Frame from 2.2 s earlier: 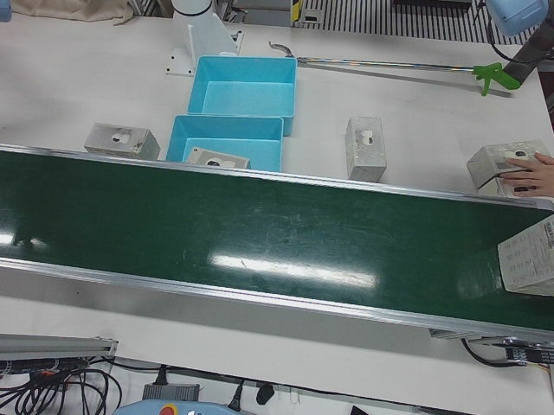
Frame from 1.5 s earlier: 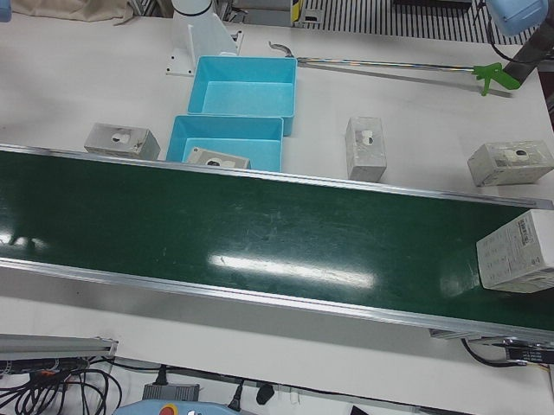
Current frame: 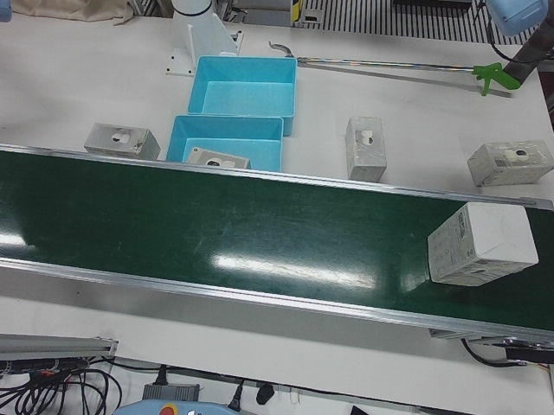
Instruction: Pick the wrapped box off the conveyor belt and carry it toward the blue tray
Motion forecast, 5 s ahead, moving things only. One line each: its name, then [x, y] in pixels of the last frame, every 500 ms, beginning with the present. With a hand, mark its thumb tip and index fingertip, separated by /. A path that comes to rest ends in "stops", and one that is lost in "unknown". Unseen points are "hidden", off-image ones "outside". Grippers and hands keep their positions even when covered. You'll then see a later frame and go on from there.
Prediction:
large wrapped white box: [480, 245] [462, 243] [444, 240] [425, 238] [407, 236] [388, 234] [371, 232] [354, 230] [336, 227] [318, 225] [301, 223]

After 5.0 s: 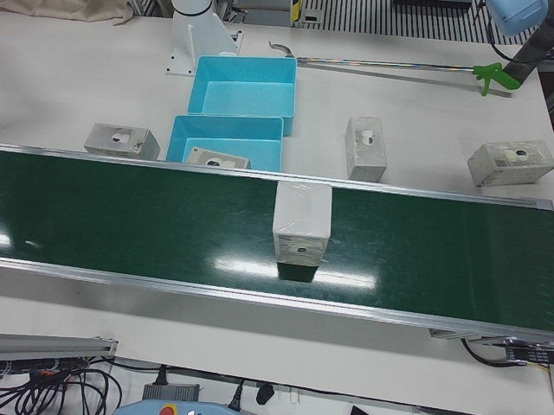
large wrapped white box: [302, 223] [284, 221] [266, 219] [248, 217] [232, 215] [215, 214] [198, 212] [182, 210] [166, 208] [150, 206] [134, 204]

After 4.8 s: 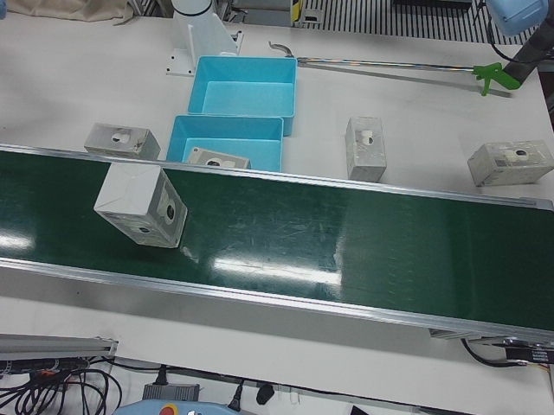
large wrapped white box: [142, 205] [126, 203] [111, 201] [95, 199] [79, 197] [64, 195] [57, 187] [57, 174] [72, 145] [119, 88] [158, 103]
left robot hand: outside outside outside [12, 137]/[0, 199] [32, 145]/[14, 209] [46, 151]/[23, 217] [51, 148]/[28, 209] [51, 140]/[33, 188] [67, 115]/[55, 153] [114, 57]/[110, 91] [149, 55]/[149, 103]

